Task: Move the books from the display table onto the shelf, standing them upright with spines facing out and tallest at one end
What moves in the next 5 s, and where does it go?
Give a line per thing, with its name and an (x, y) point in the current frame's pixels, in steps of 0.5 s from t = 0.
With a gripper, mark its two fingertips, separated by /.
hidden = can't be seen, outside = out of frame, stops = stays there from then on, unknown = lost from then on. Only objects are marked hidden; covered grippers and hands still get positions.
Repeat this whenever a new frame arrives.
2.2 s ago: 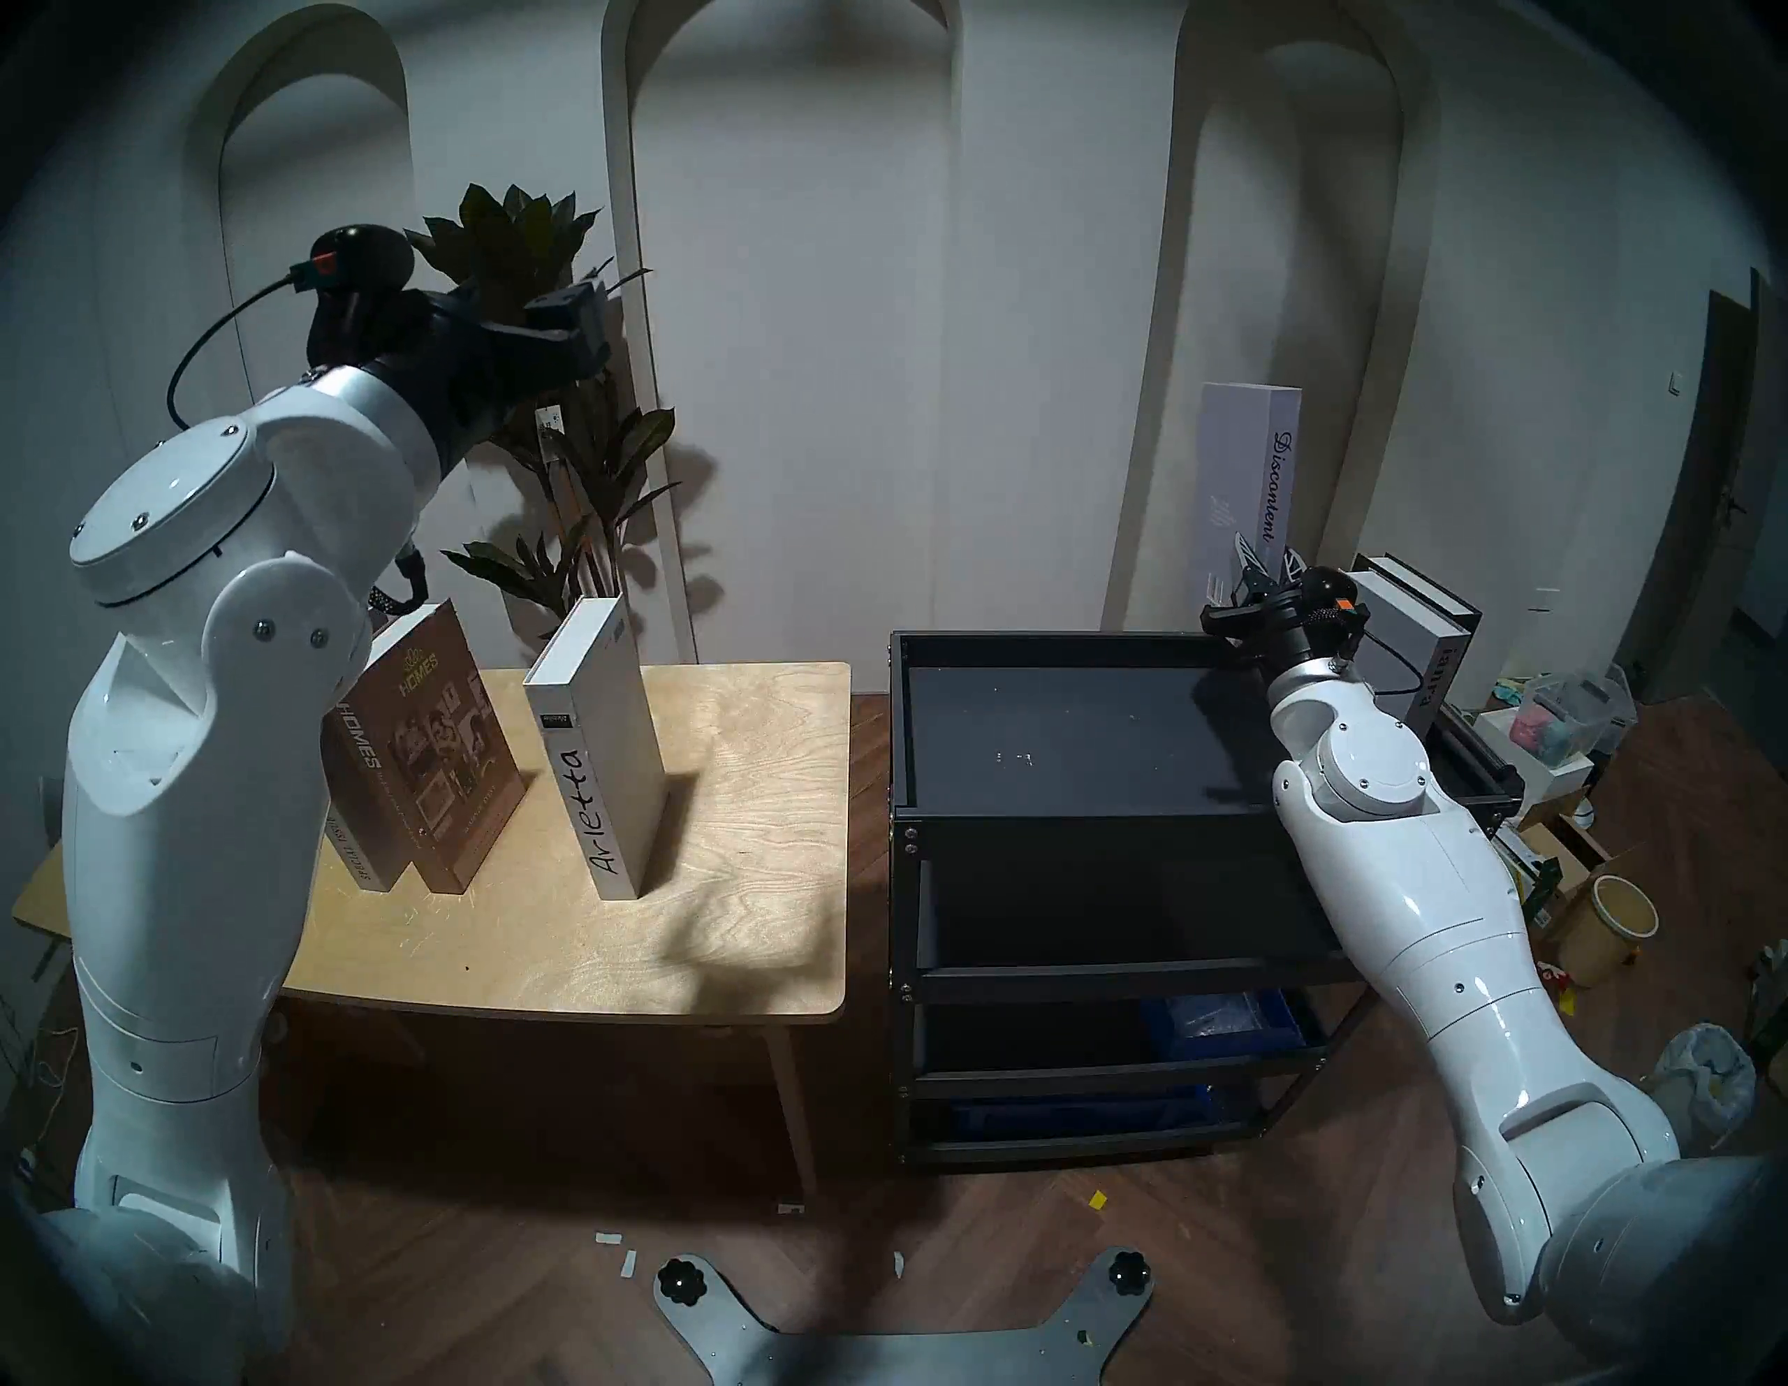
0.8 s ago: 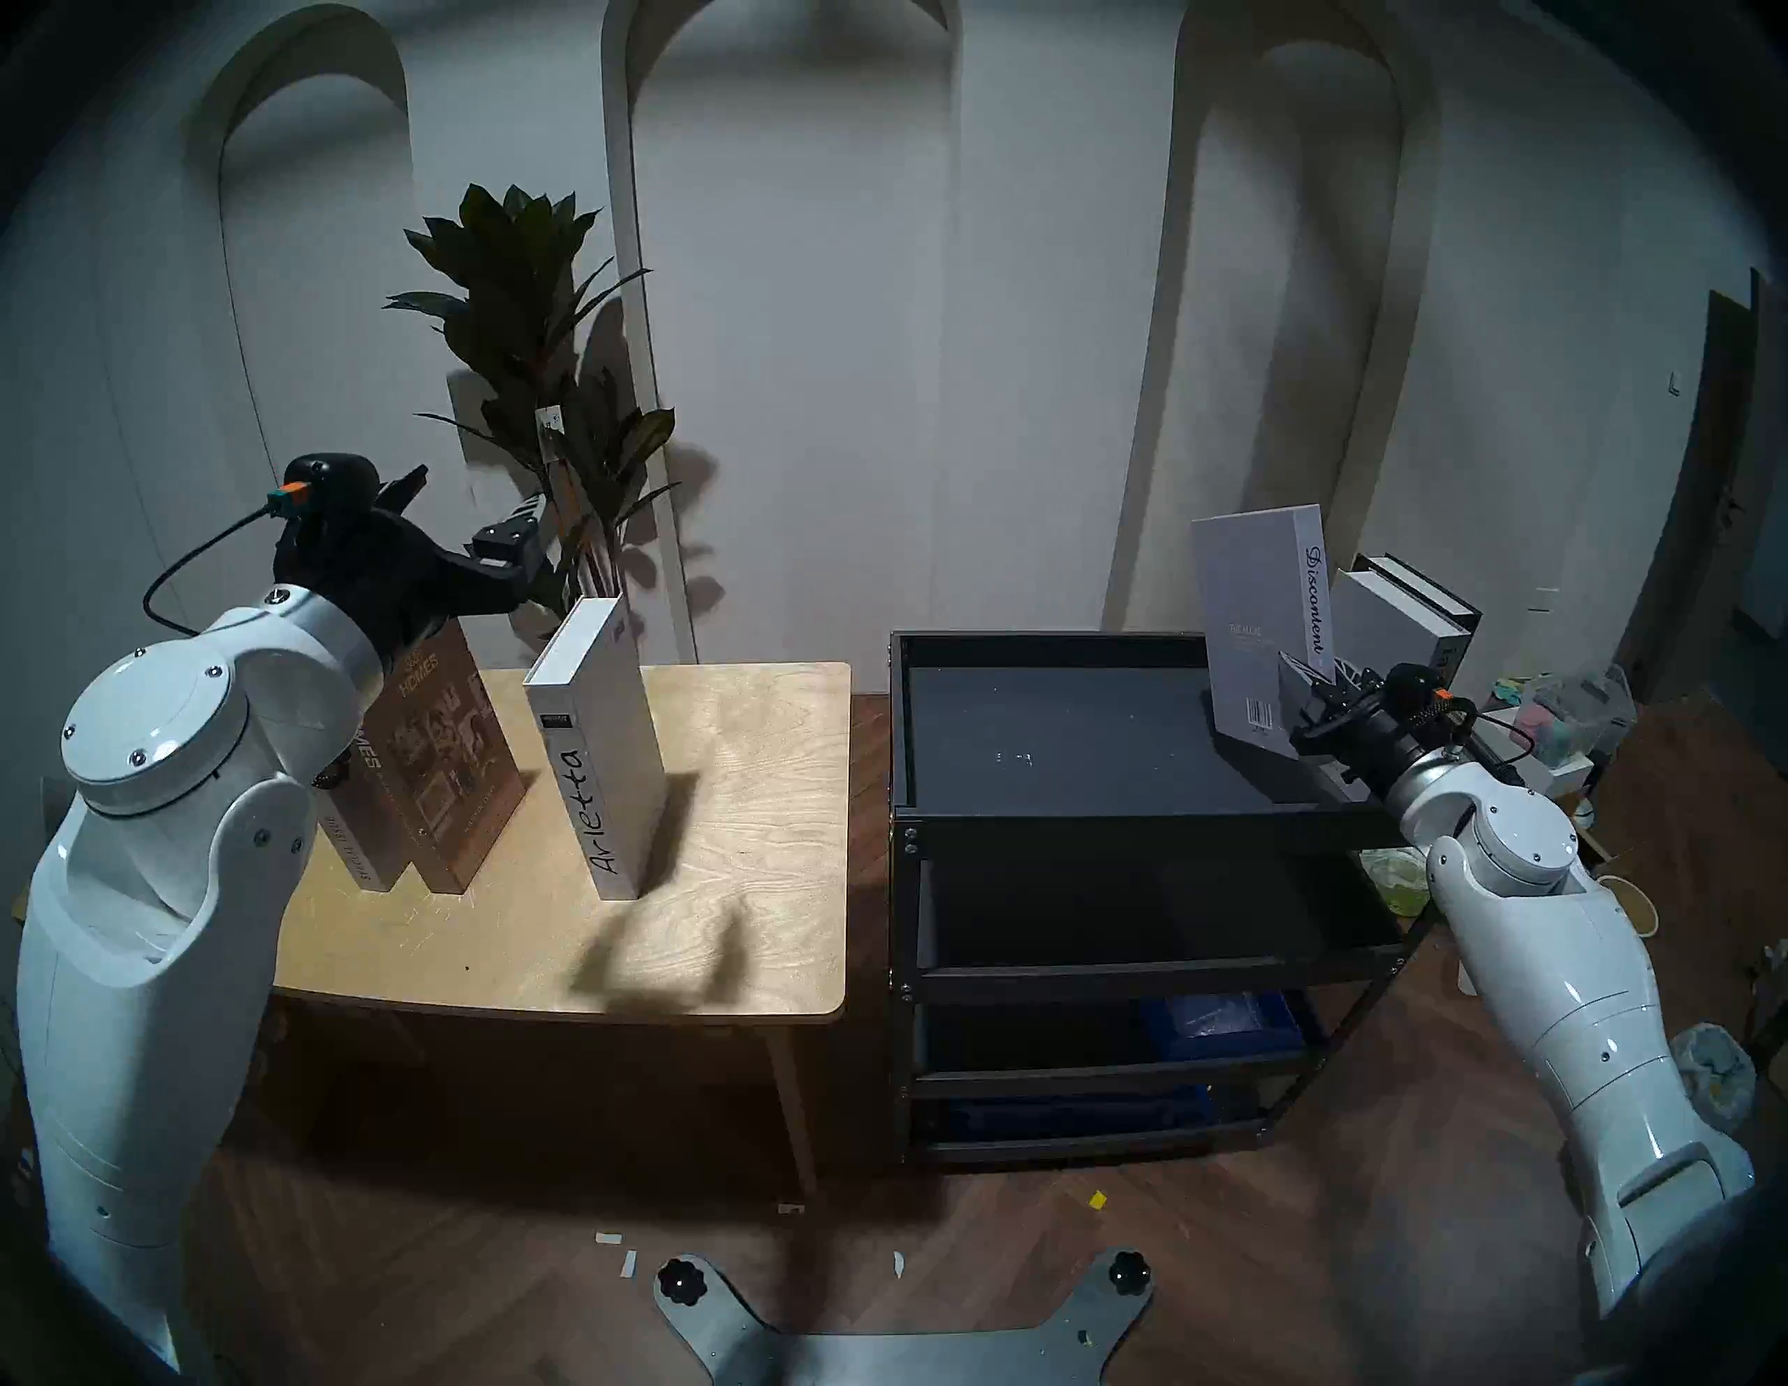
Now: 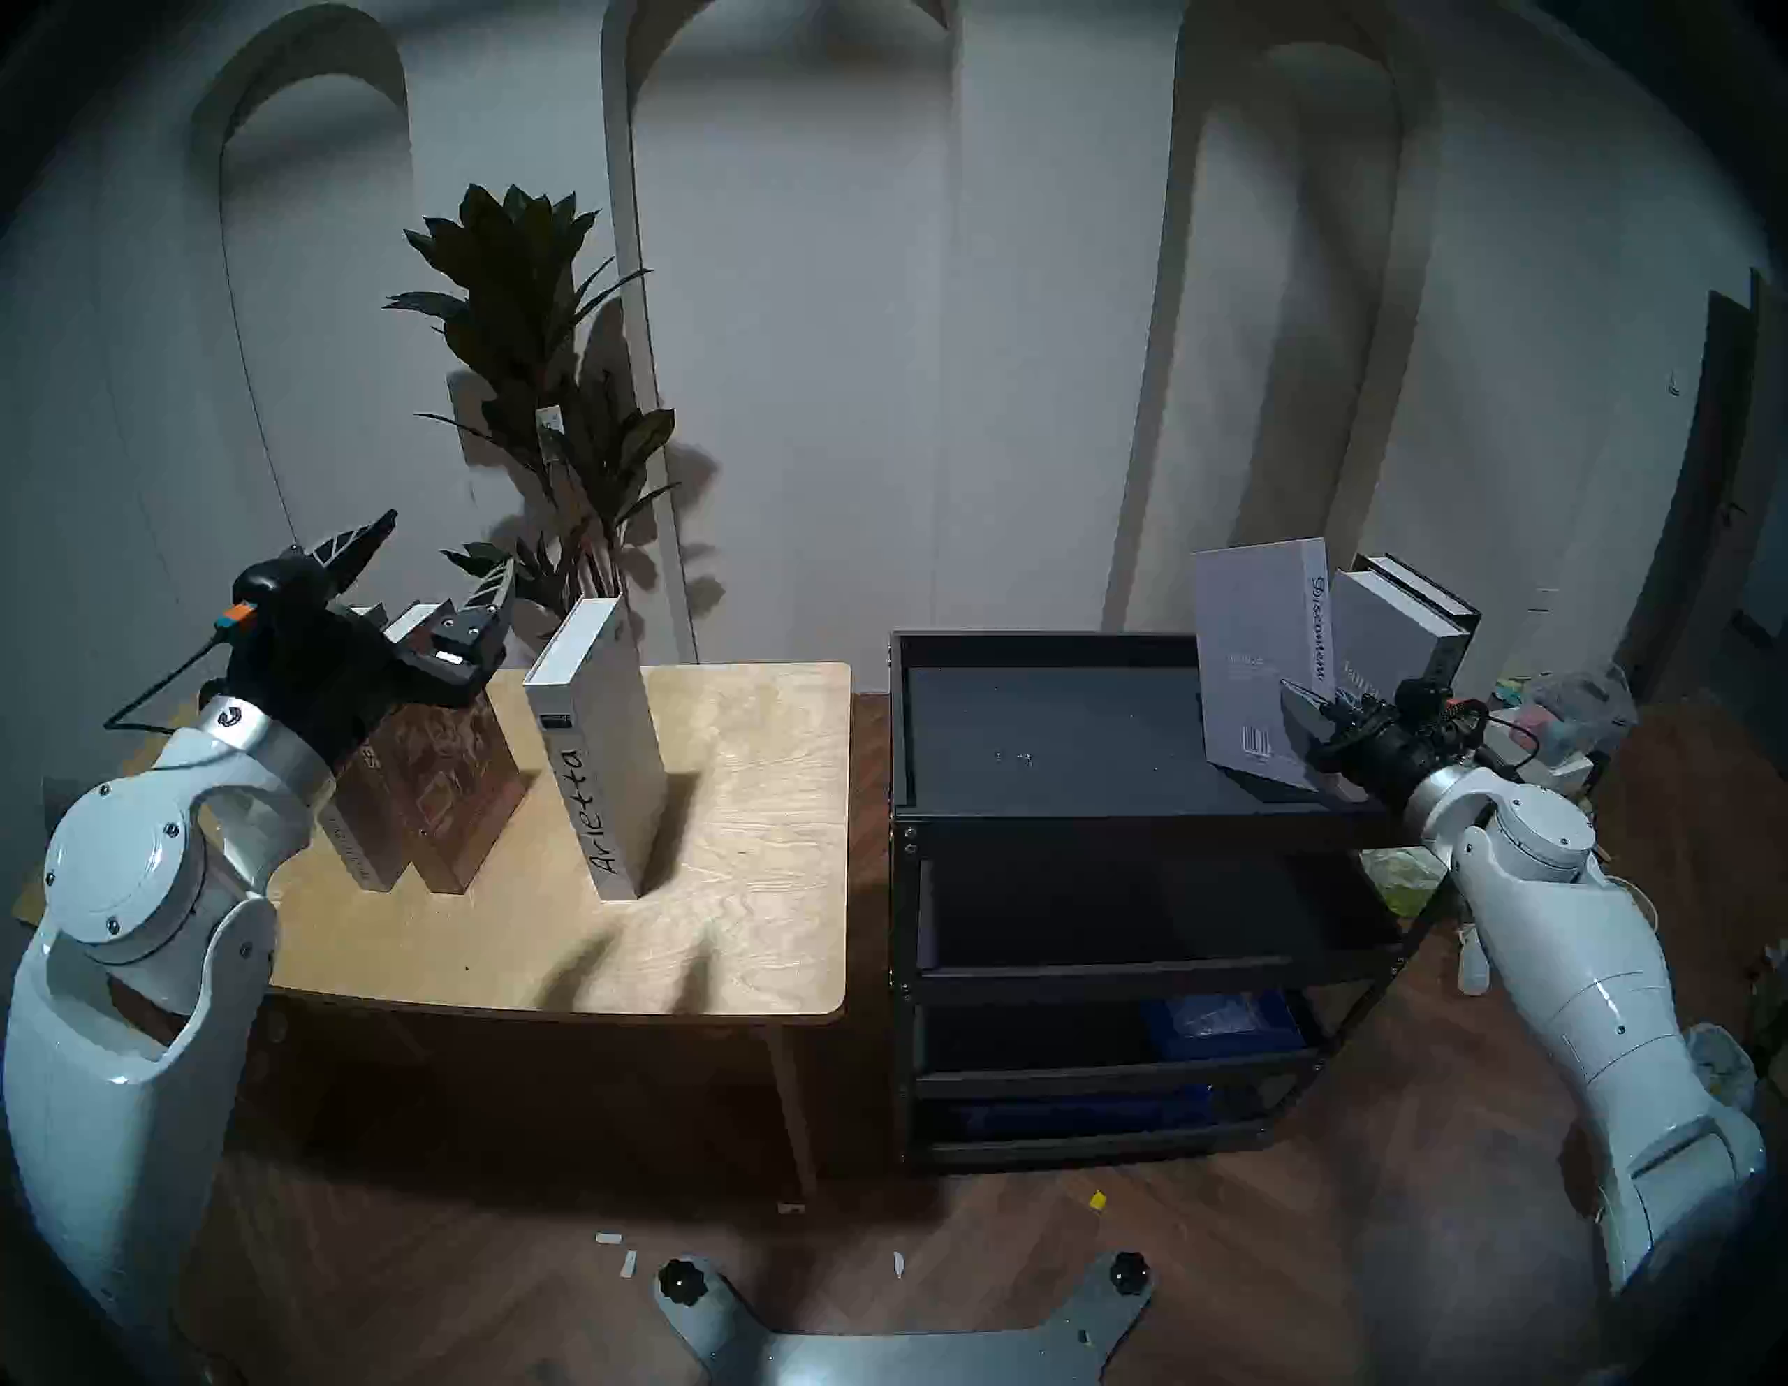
lavender-grey hardcover book: (1266, 662) (1249, 658) (1275, 666) (1292, 672) stops
robot's left gripper: (397, 519)/(507, 554) (380, 543)/(489, 595) (369, 569)/(476, 640) (346, 579)/(456, 663) (332, 570)/(445, 660) (329, 563)/(443, 654) (326, 560)/(440, 651) (325, 560)/(439, 650) (325, 559)/(439, 649) (330, 625)/(431, 707) (258, 696)/(343, 754)
robot's right gripper: (1299, 691)/(1283, 694) (1275, 696)/(1261, 698) (1296, 713)/(1282, 717) (1311, 718)/(1299, 722) (1318, 717)/(1297, 725) (1342, 711)/(1294, 724) (1358, 681)/(1309, 693) (1386, 601)/(1337, 611) (1456, 528)/(1408, 528) (1443, 533)/(1405, 528) (1372, 608)/(1338, 611)

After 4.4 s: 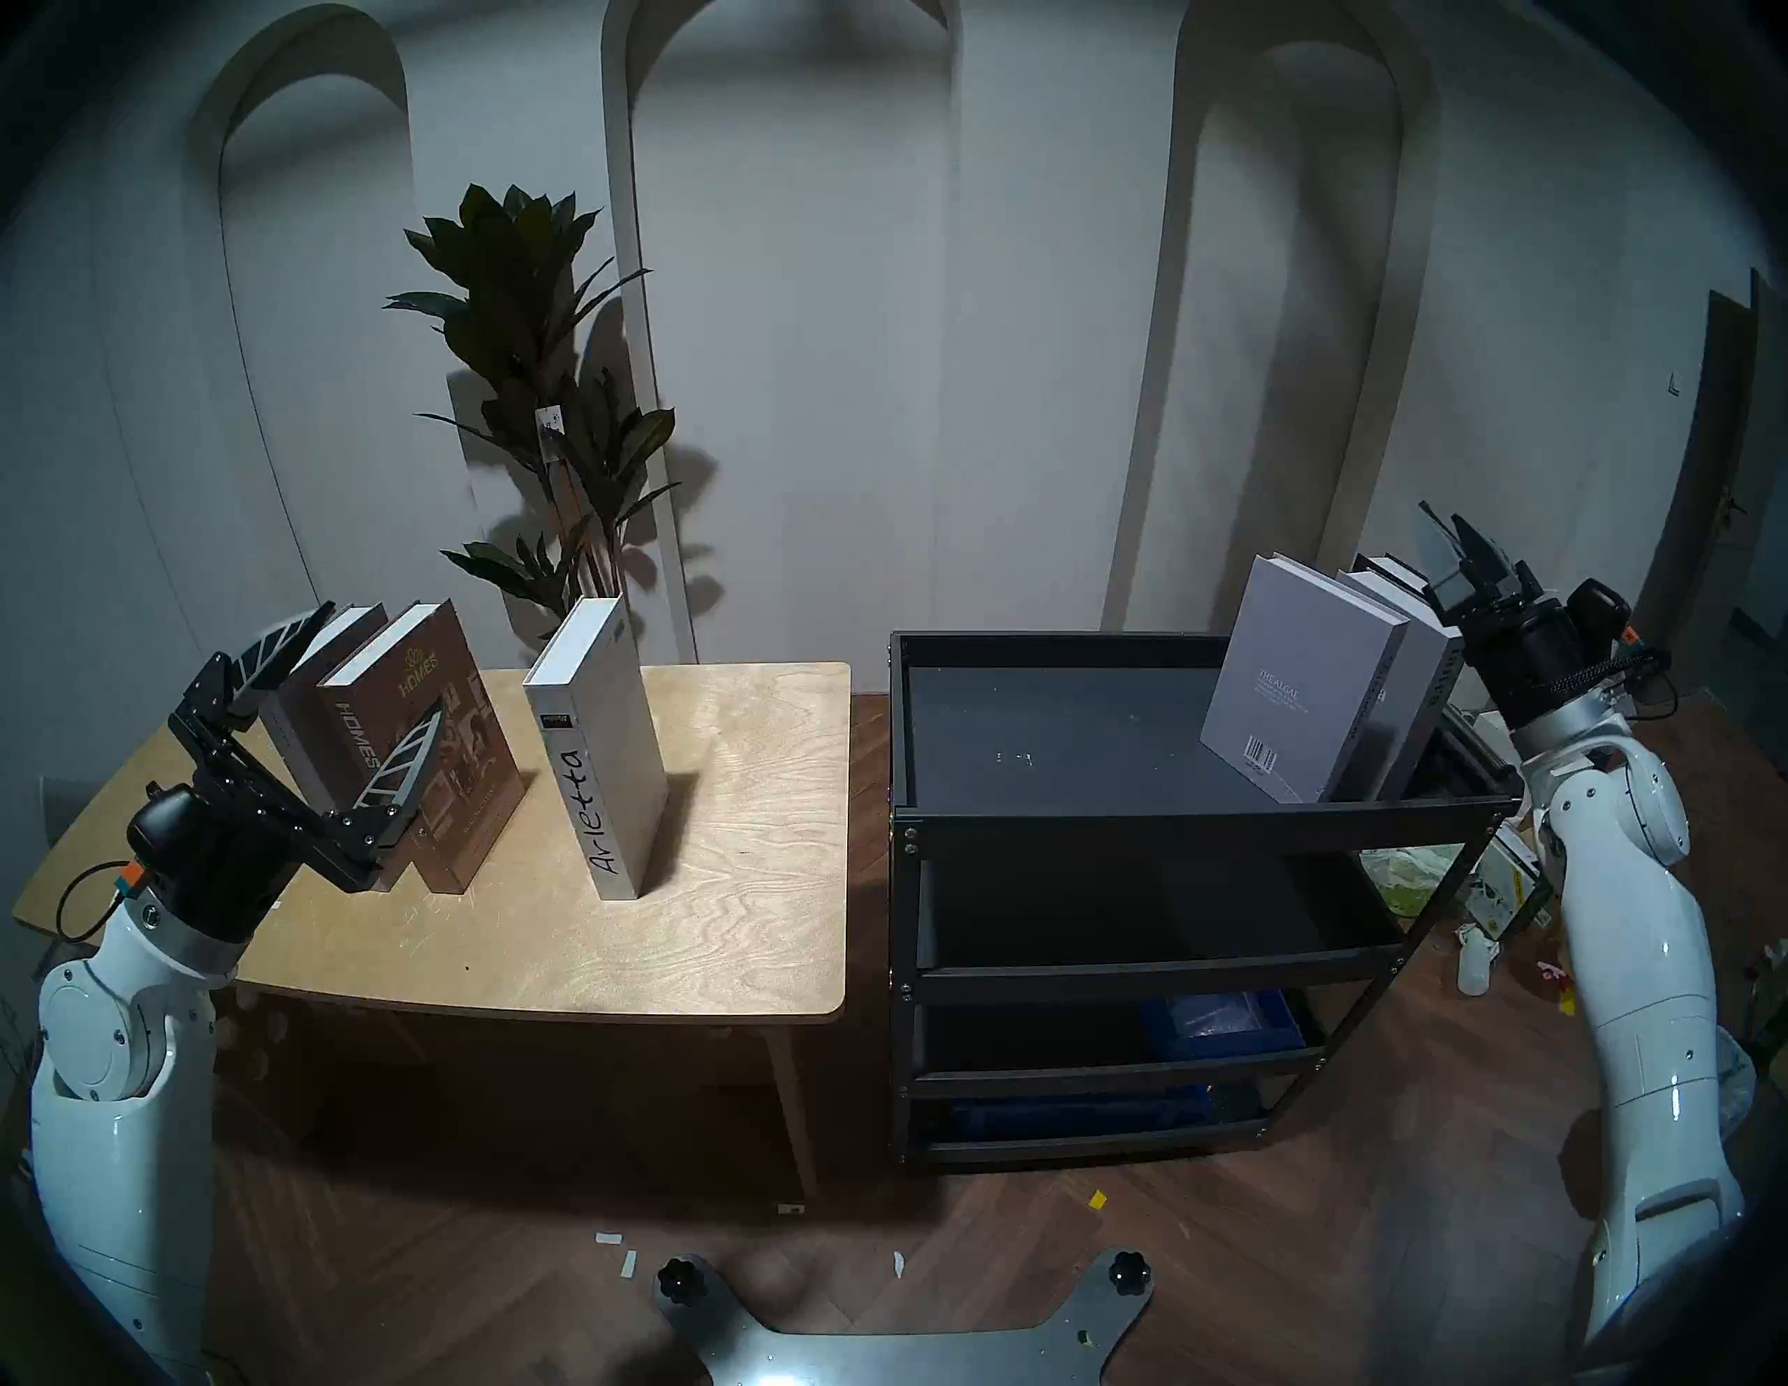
brown HOMES book: (422, 743) (422, 743) (422, 743) (422, 743) (422, 743) (422, 743) (422, 743) (442, 740) (449, 711) (425, 622) (393, 475)
robot's left gripper: (336, 602)/(441, 688) (266, 690)/(353, 753) (285, 685)/(366, 733) (281, 662)/(360, 695) (283, 655)/(361, 684) (302, 664)/(378, 693) (320, 675)/(393, 701) (355, 687)/(416, 706) (395, 676)/(416, 682) (359, 598)/(383, 608) (329, 459)/(356, 477)
robot's right gripper: (1462, 518)/(1422, 513) (1379, 593)/(1345, 595) (1369, 675)/(1319, 686) (1367, 713)/(1301, 723) (1361, 712)/(1289, 720) (1369, 715)/(1295, 721) (1355, 716)/(1281, 721) (1329, 708)/(1255, 714) (1315, 704)/(1240, 711) (1307, 716)/(1232, 723) (1320, 728)/(1245, 736)

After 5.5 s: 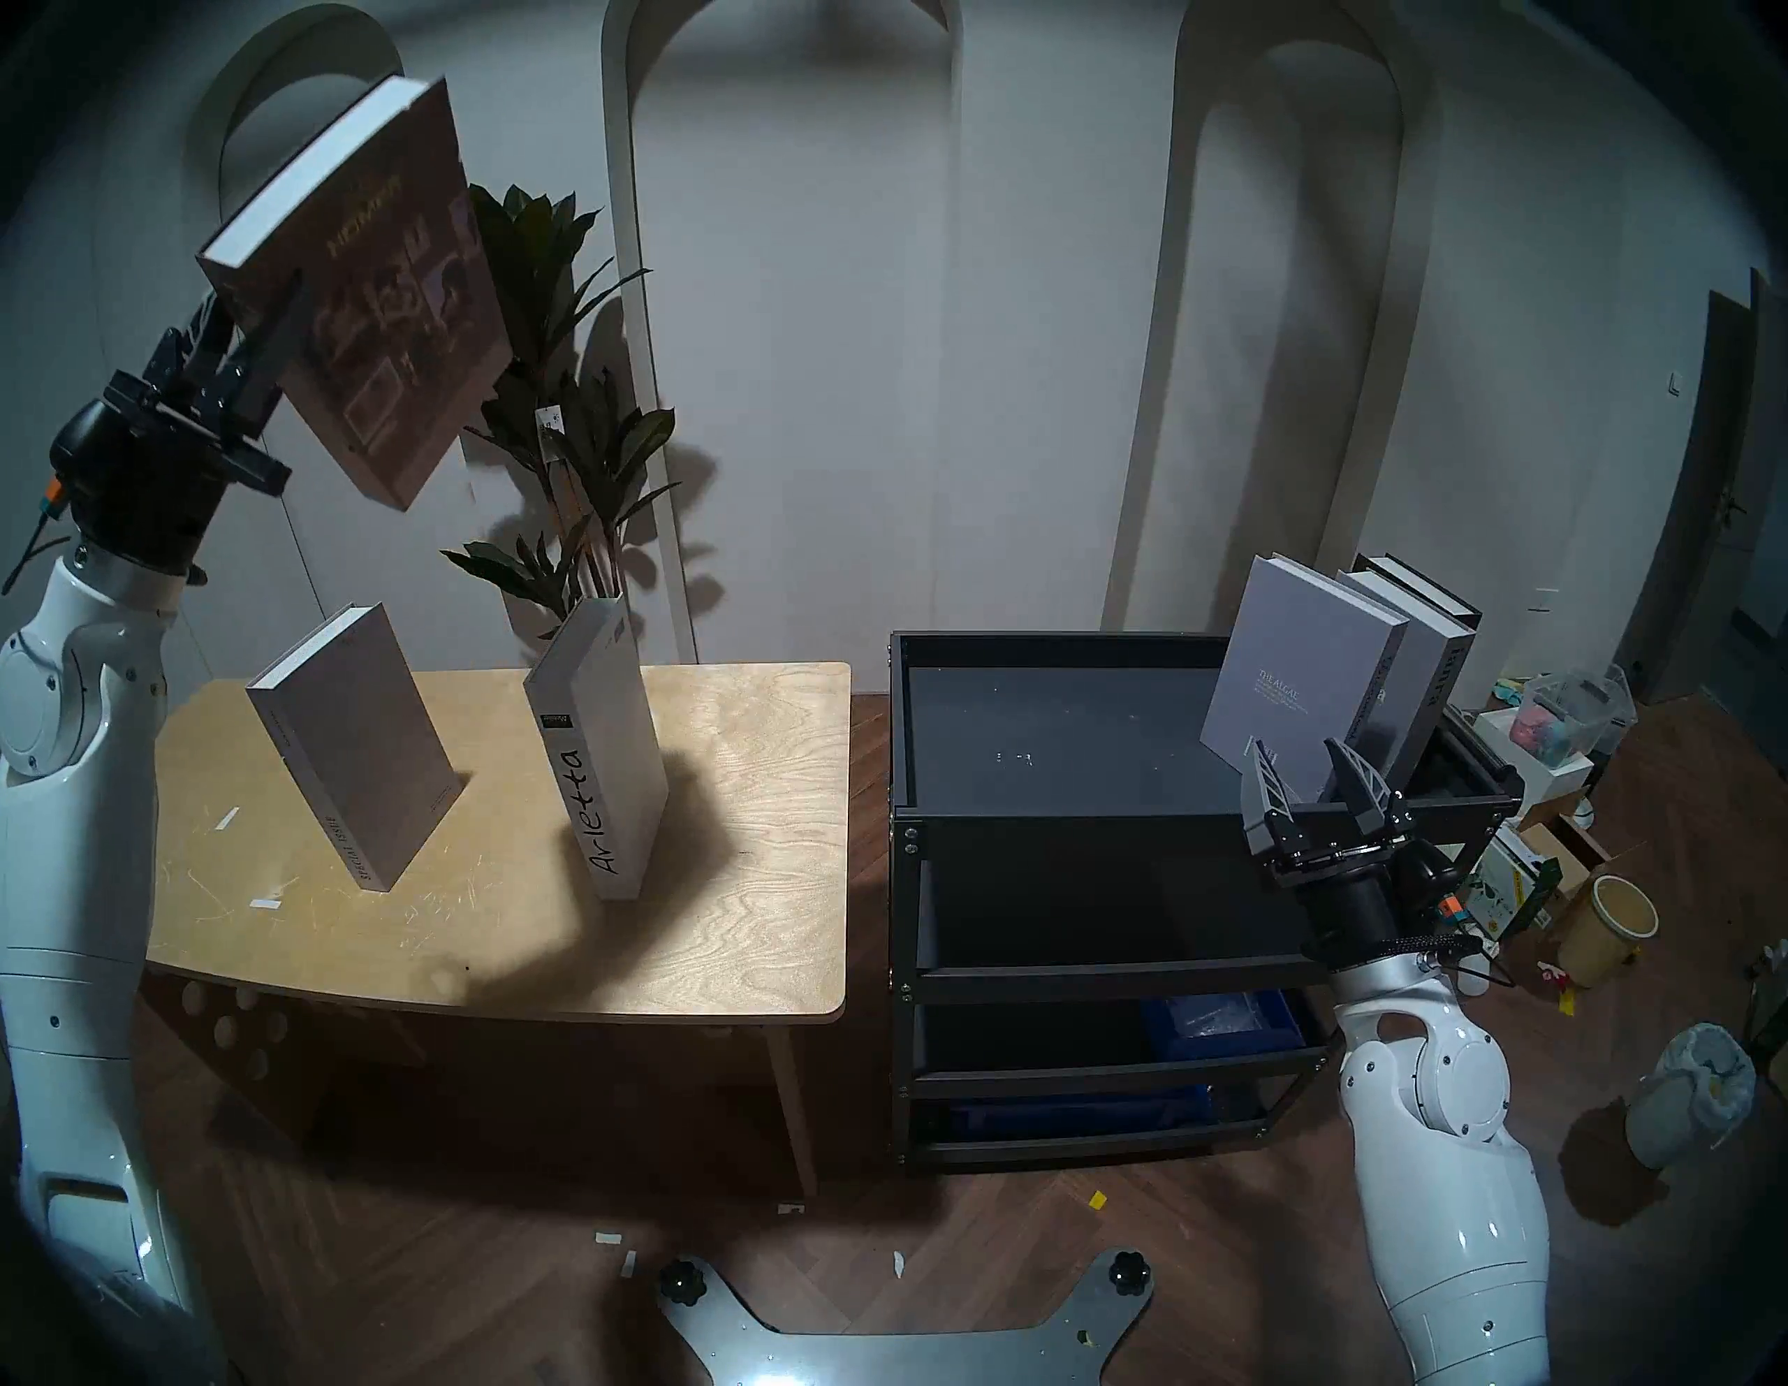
brown HOMES book: (363, 288) (414, 274) (465, 260) (556, 282) (676, 338) (659, 388) (677, 409) (704, 444) (728, 487) (725, 508) (750, 529)
robot's left gripper: (273, 265)/(295, 275) outside/(299, 194) (320, 208)/(336, 191) (402, 215)/(415, 194) (550, 266)/(564, 243) (552, 314)/(568, 290) (552, 336)/(570, 310) (596, 382)/(615, 354) (633, 420)/(654, 393) (630, 457)/(653, 432) (668, 492)/(692, 468)
robot's right gripper: (1324, 746)/(1251, 752) (1218, 804)/(1149, 812) (1099, 753)/(1026, 775) (976, 706)/(900, 750) (861, 639)/(781, 700) (830, 587)/(746, 651) (827, 572)/(743, 634) (829, 569)/(748, 625) (834, 578)/(755, 625) (847, 590)/(765, 625) (849, 589)/(765, 618)

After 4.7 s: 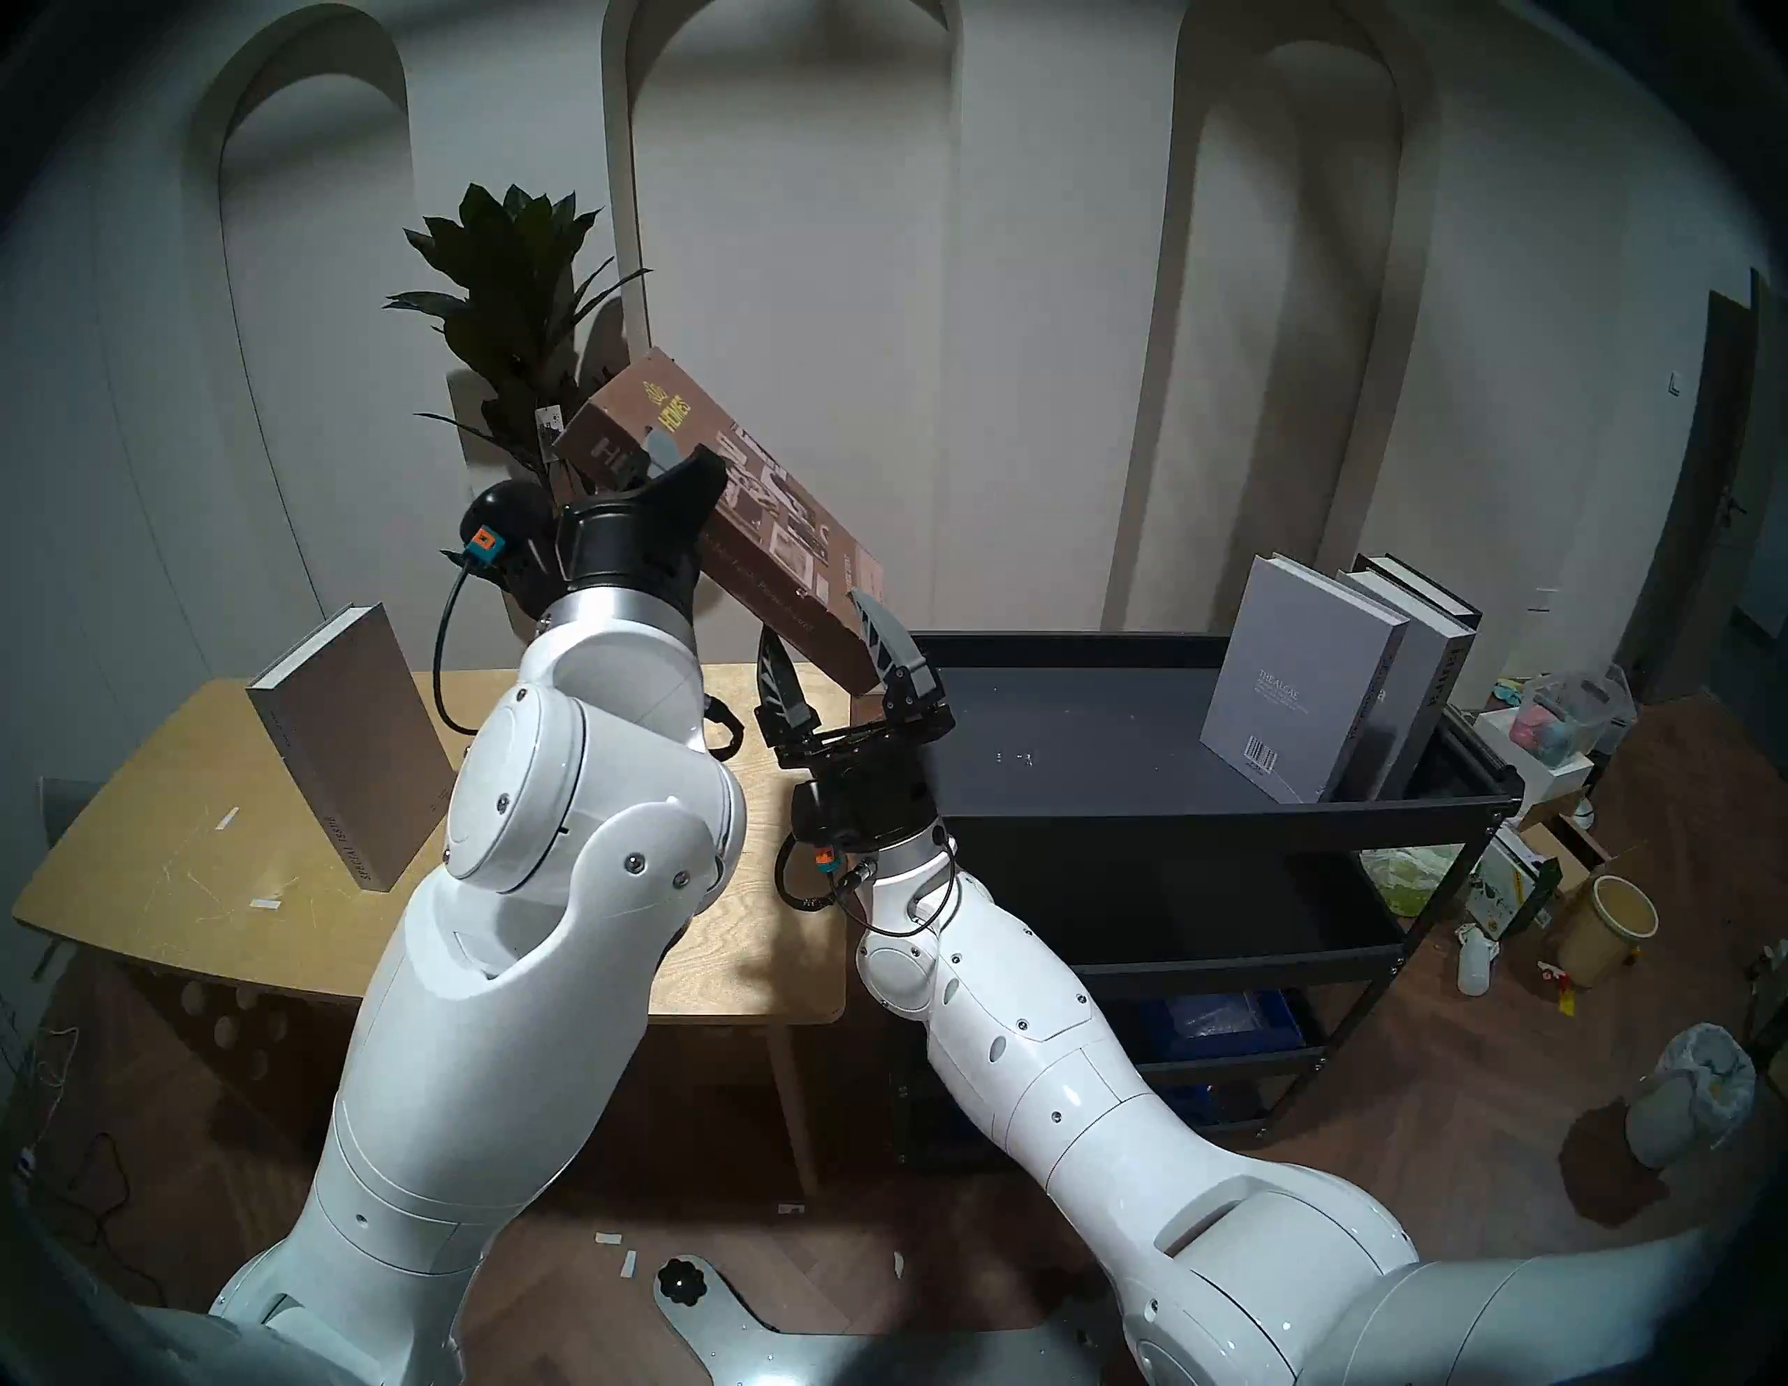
brown HOMES book: (724, 517) (768, 537) (765, 520) (758, 502) (771, 491) (806, 505) (846, 537) (942, 481) (1019, 467) (1097, 453) (1160, 434)
robot's left gripper: (625, 457)/(648, 433) (679, 501)/(703, 477) (663, 486)/(685, 459) (674, 485)/(697, 458) (684, 489)/(749, 409) (573, 297)/(639, 187) outside outside outside (310, 359)/(404, 325) (340, 502)/(434, 491)
robot's right gripper: (850, 592)/(767, 623) (849, 585)/(764, 613) (851, 579)/(765, 605) (861, 572)/(771, 599) (845, 576)/(812, 586) (859, 593)/(829, 605) (902, 608)/(875, 621) (986, 547)/(954, 555) (1072, 530)/(1038, 533) (1139, 518)/(1105, 519) (1187, 511)/(1151, 509)

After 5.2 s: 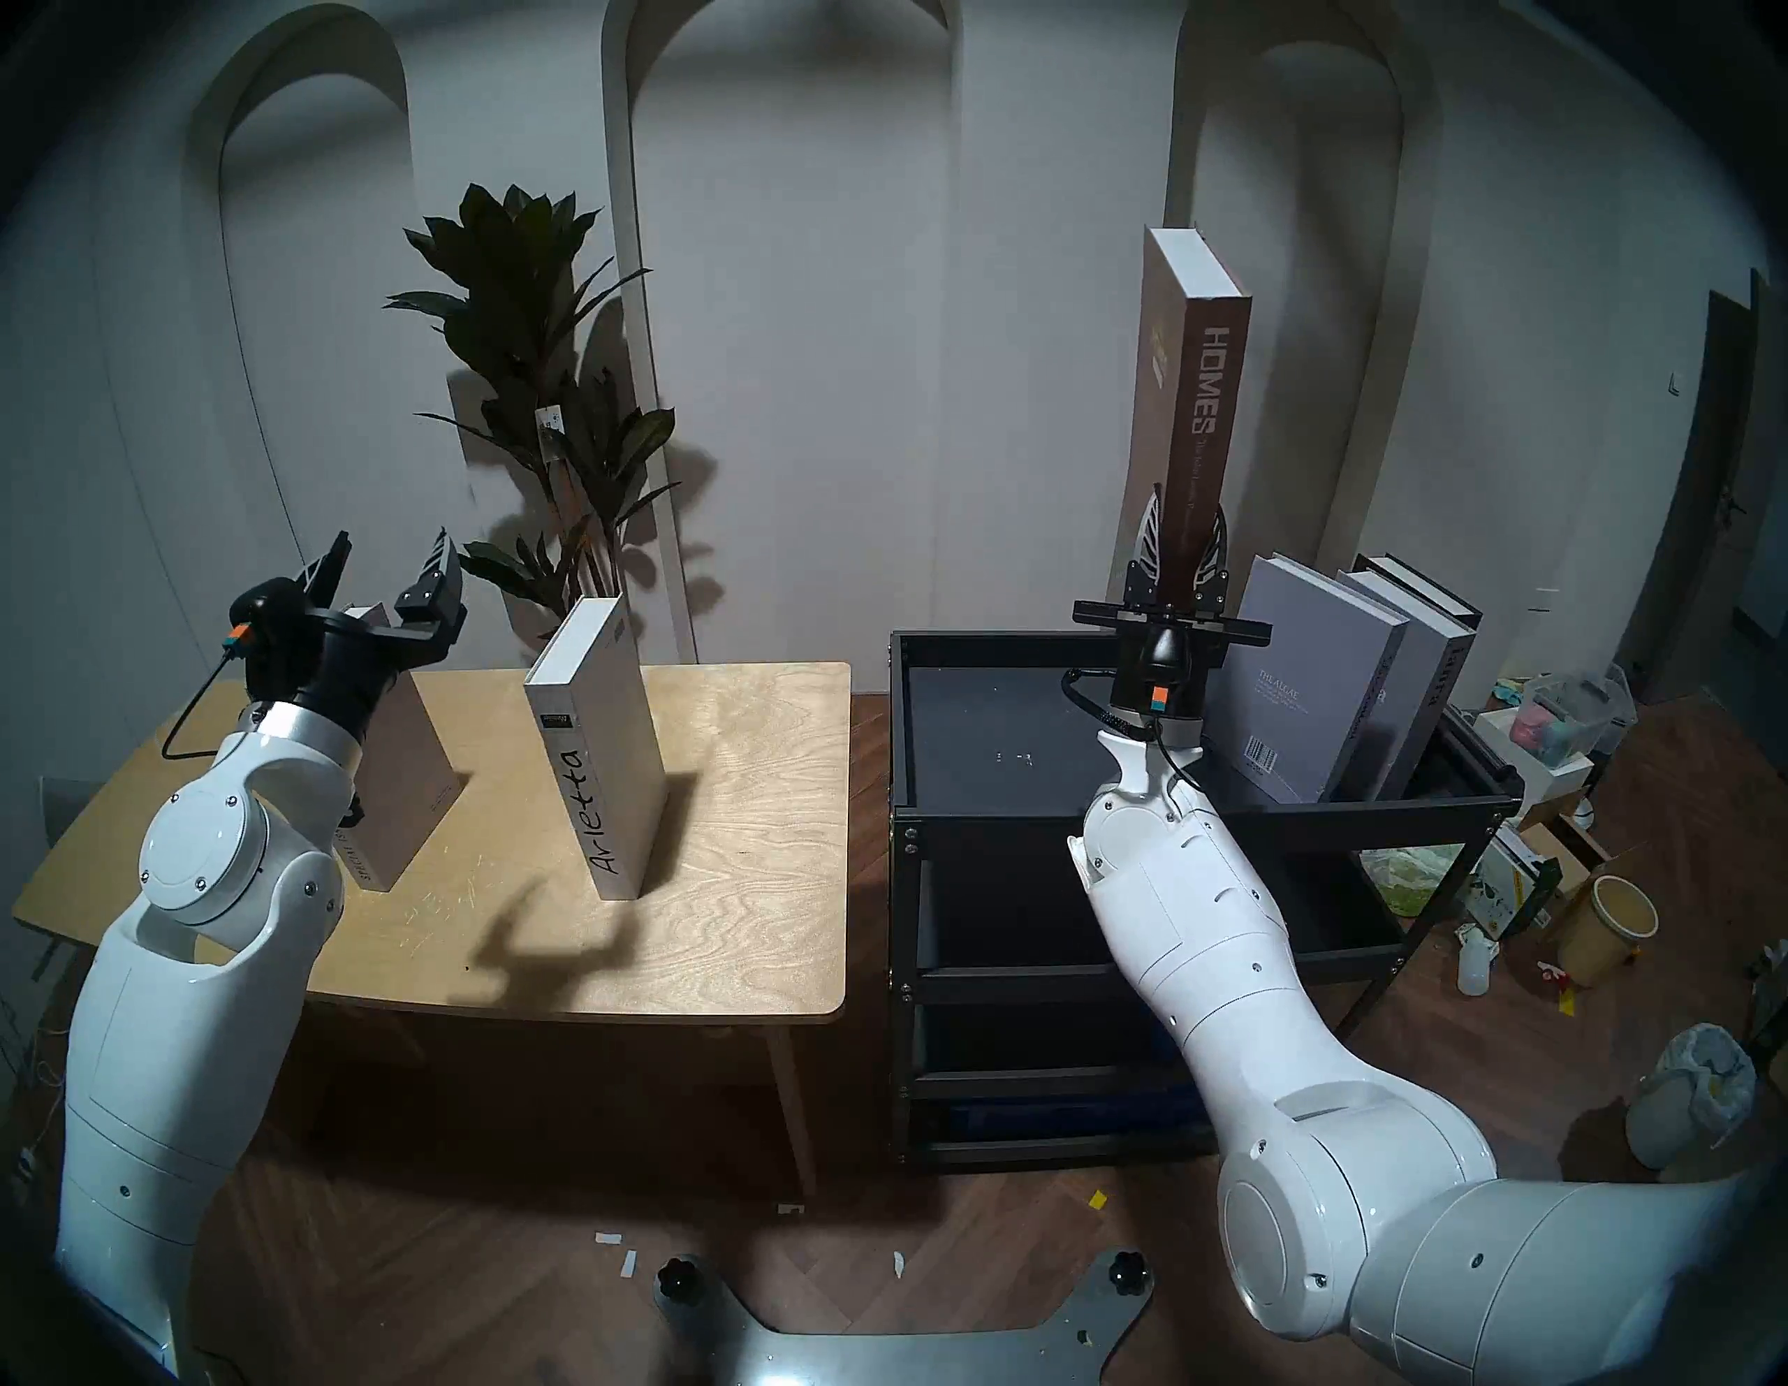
brown HOMES book: (1182, 425) (1201, 414) (1232, 344) (1210, 360) (1177, 397) (1153, 424) (1134, 438) (1118, 460) (1142, 517) (1163, 565) (1167, 586)
robot's left gripper: (350, 534)/(443, 527) (381, 590)/(473, 596) (423, 636)/(513, 652) (469, 687)/(554, 717) (498, 733)/(578, 776) (516, 767)/(592, 820) (509, 792)/(582, 849) (504, 794)/(577, 852) (459, 787)/(536, 843) (441, 784)/(520, 840) (427, 771)/(507, 826)
robot's right gripper: (1202, 503)/(1166, 499) (1217, 491)/(1181, 486) (1238, 436)/(1201, 427) (1214, 447)/(1178, 439) (1195, 464)/(1161, 458) (1172, 473)/(1141, 469) (1152, 495)/(1122, 492) (1139, 525)/(1110, 525) (1166, 540)/(1137, 542) (1195, 608)/(1168, 608) (1179, 583)/(1154, 587)

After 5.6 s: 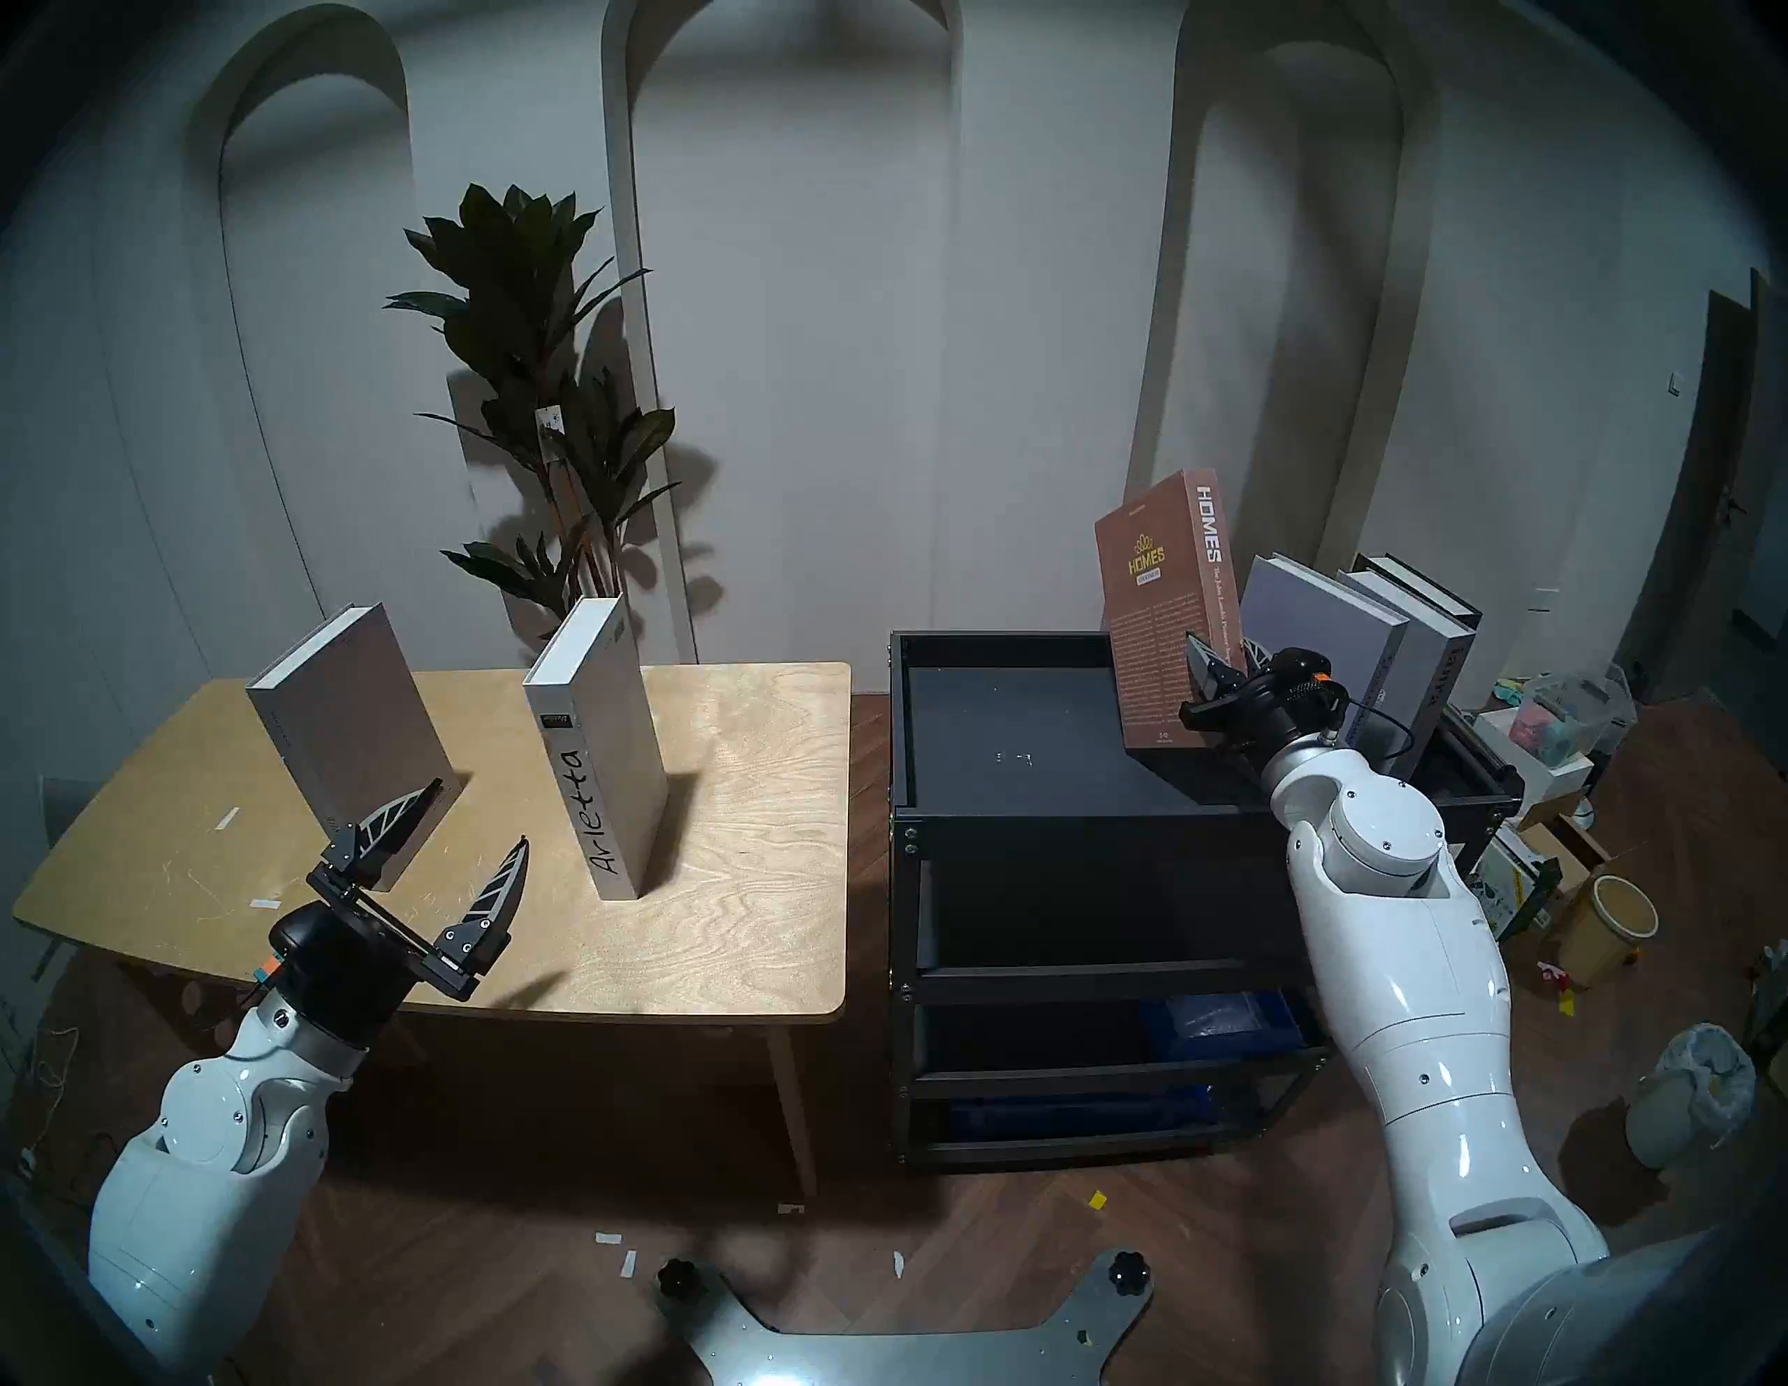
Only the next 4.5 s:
brown HOMES book: (1171, 612) (1186, 635) (1206, 655) (1225, 663) stops
robot's left gripper: (444, 786)/(523, 839) (437, 780)/(517, 831) (433, 780)/(513, 829) (439, 772)/(517, 822) (441, 765)/(519, 816) (456, 767)/(533, 819) (461, 764)/(538, 816) stops
robot's right gripper: (1222, 638)/(1197, 640) (1220, 662)/(1196, 666) (1235, 726)/(1212, 730) (1243, 740)/(1220, 743) (1242, 735)/(1218, 738) (1249, 729)/(1215, 733) (1263, 719)/(1202, 724) (1277, 693)/(1207, 696) (1284, 647)/(1213, 649) (1282, 608)/(1209, 609)

